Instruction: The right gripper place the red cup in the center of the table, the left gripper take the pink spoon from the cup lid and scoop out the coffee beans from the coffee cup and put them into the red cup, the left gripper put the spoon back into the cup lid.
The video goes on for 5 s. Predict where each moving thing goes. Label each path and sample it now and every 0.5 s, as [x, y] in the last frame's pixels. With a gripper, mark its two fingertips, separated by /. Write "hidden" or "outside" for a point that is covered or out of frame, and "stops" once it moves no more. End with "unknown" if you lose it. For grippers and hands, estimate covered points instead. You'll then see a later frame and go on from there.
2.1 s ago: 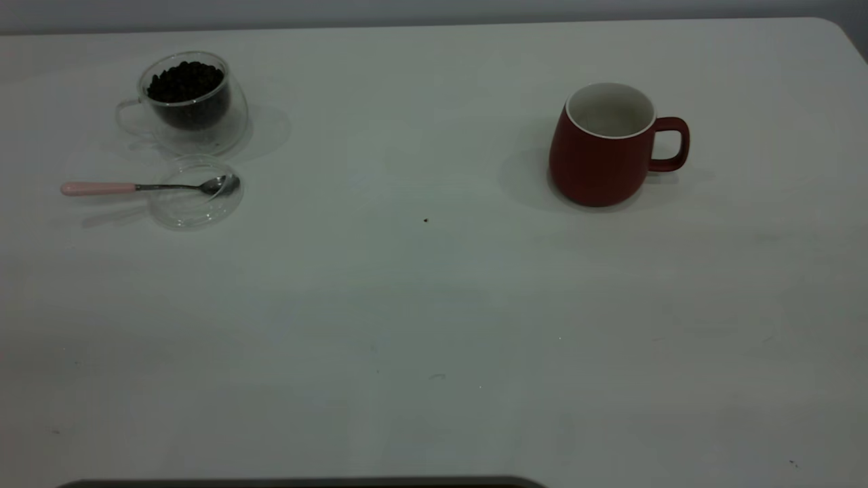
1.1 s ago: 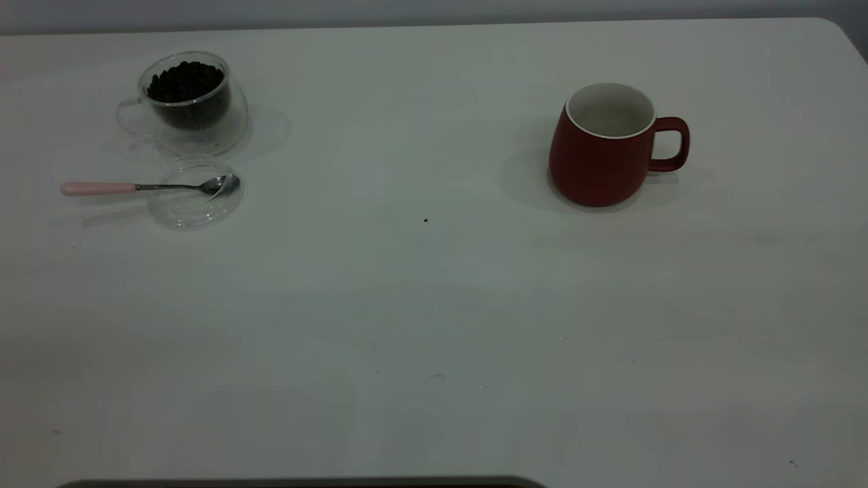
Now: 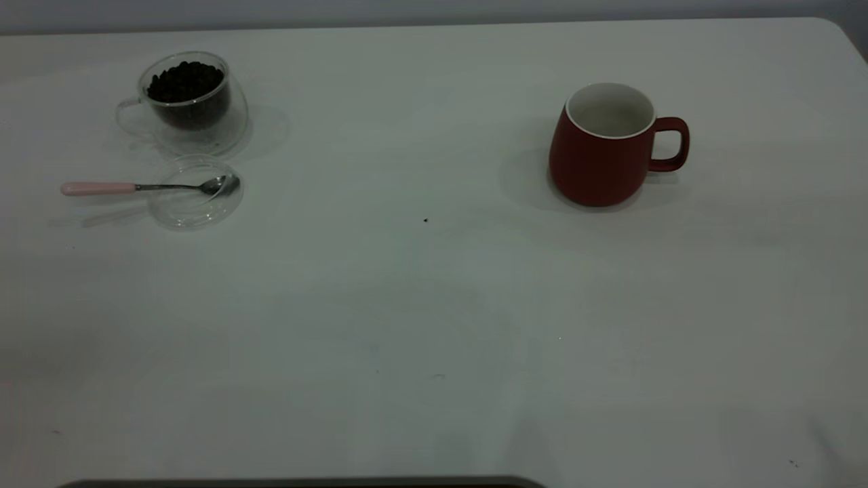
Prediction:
red cup: [612, 144] [612, 144] [612, 144] [612, 144] [569, 139] [514, 137] [472, 139] [433, 141] stops
robot's right gripper: outside outside [767, 75]/[786, 36] [714, 144]/[717, 104] [626, 167]/[631, 129] [504, 161]/[509, 123] [513, 113]/[528, 83] [665, 46]/[691, 54] outside outside outside

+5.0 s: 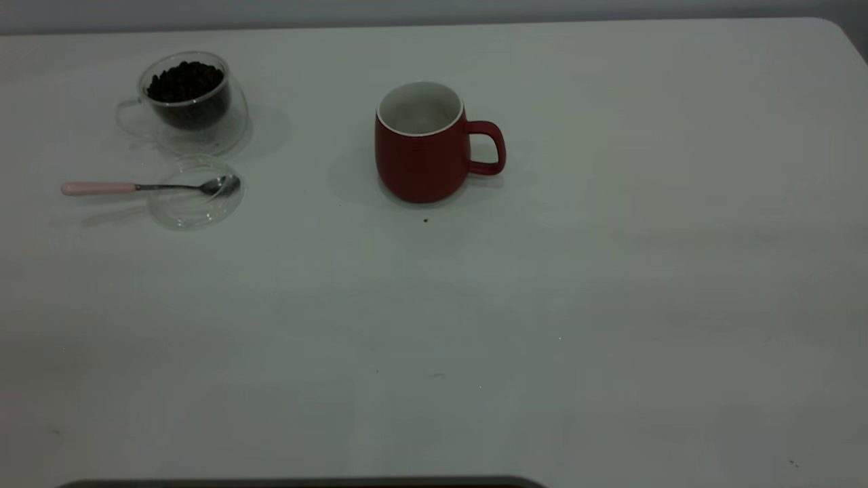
robot's left gripper: outside outside outside outside outside outside outside outside/[8, 121] [64, 201]/[88, 165] [98, 194]/[117, 162] [110, 208]/[127, 176]

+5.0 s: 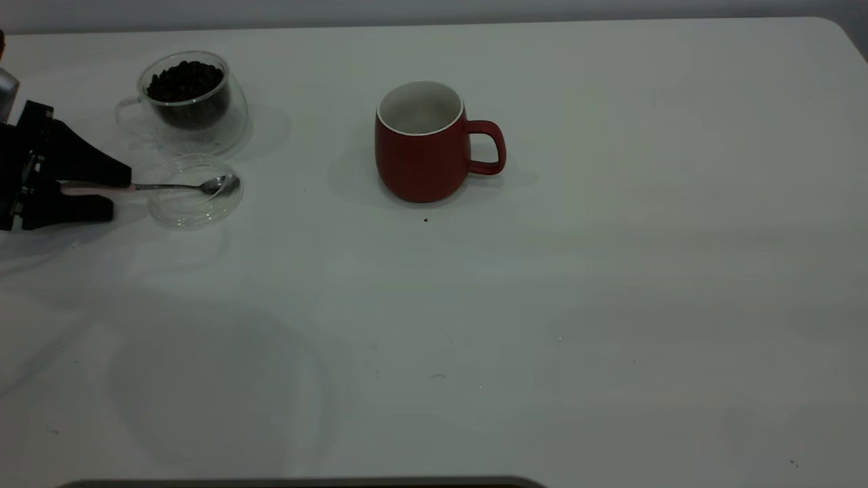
pink-handled spoon: [151, 187] [150, 187] [148, 184] [146, 179] [127, 113] [97, 50] [80, 49] [101, 57] [104, 59] [118, 67] [123, 77]
robot's left gripper: [110, 208]/[128, 176] [114, 200]/[123, 183] [120, 188]/[123, 180] [115, 186]/[117, 178] [85, 120]/[86, 112] [58, 38]/[60, 30] [51, 45]/[55, 38] [69, 57]/[71, 50] [72, 59]/[75, 52] [96, 72]/[99, 66] [100, 79]/[103, 71]

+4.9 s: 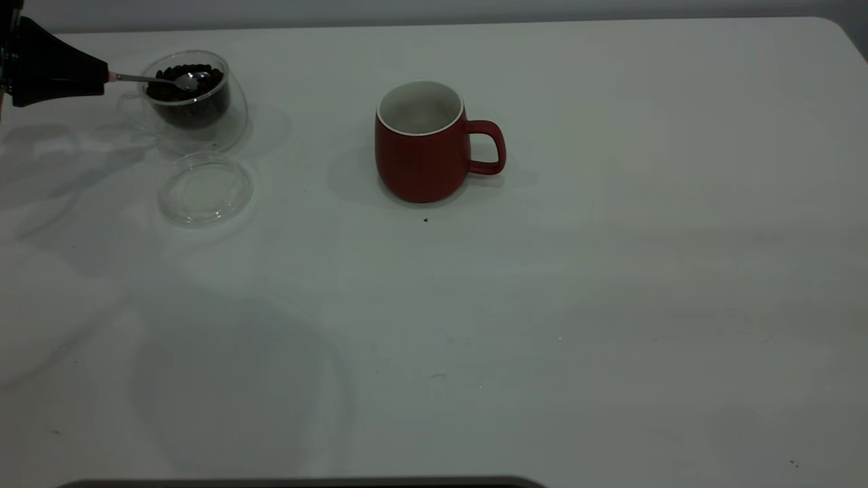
pink-handled spoon: [125, 77] [114, 76] [108, 73] [114, 61] [119, 45] [185, 47] [270, 53] [324, 59] [344, 64] [342, 65] hidden
robot's left gripper: [100, 79]/[103, 71] [95, 79]/[97, 70] [77, 75]/[78, 65] [79, 63]/[79, 53] [80, 50]/[79, 40] [157, 49]/[158, 39] [260, 52]/[261, 42] [302, 58]/[303, 49] [312, 66]/[315, 62] [315, 61]/[317, 60] outside

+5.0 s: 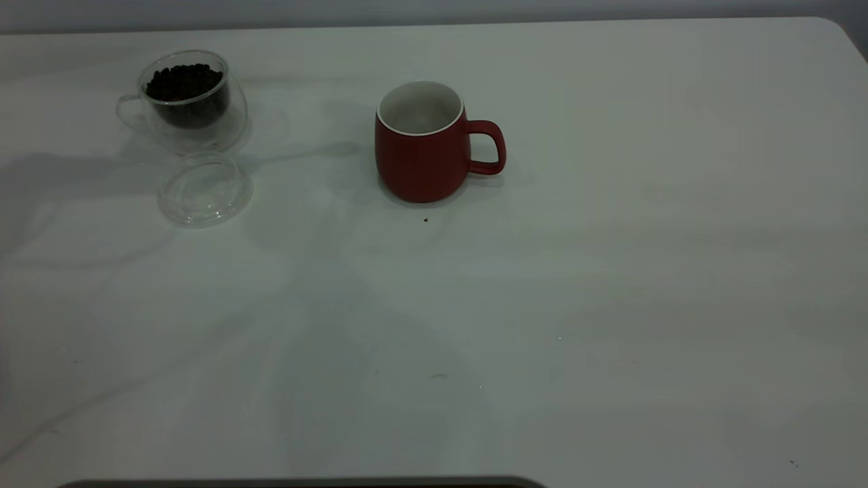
pink-handled spoon: hidden [120, 65] [95, 143] [134, 177] [148, 184] [155, 182] [161, 180] stops
robot's left gripper: outside [68, 72]/[70, 64] [62, 158]/[65, 150] [107, 186]/[110, 178] [113, 191]/[117, 181] [109, 192]/[120, 159] [91, 174]/[102, 141] [21, 122]/[34, 89] outside outside outside

